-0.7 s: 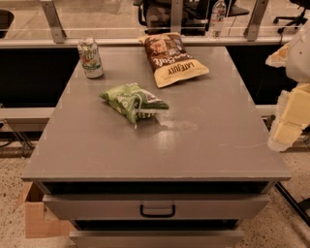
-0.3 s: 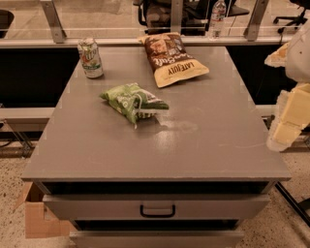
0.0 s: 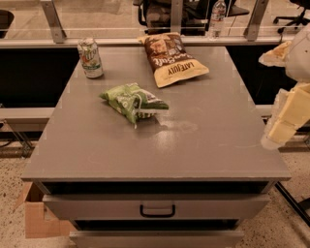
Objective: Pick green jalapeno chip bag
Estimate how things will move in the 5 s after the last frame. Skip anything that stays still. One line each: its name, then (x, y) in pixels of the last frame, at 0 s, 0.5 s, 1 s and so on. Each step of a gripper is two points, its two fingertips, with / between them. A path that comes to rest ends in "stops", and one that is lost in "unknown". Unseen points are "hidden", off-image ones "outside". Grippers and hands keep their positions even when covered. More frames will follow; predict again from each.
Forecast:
green jalapeno chip bag: (134, 102) (134, 102) (134, 102) (134, 102) (134, 102) (134, 102) (134, 102) (134, 102) (133, 103) (134, 102) (145, 89)
robot gripper with yellow fingers: (265, 145)/(260, 60) (234, 142)/(237, 56) (213, 137)/(221, 52) (199, 134)/(211, 52) (189, 135)/(203, 62) (178, 137)/(196, 71) (167, 135)/(186, 75) (155, 128)/(172, 80) (150, 117)/(159, 92) (150, 109)/(153, 101) (160, 95)/(163, 87)

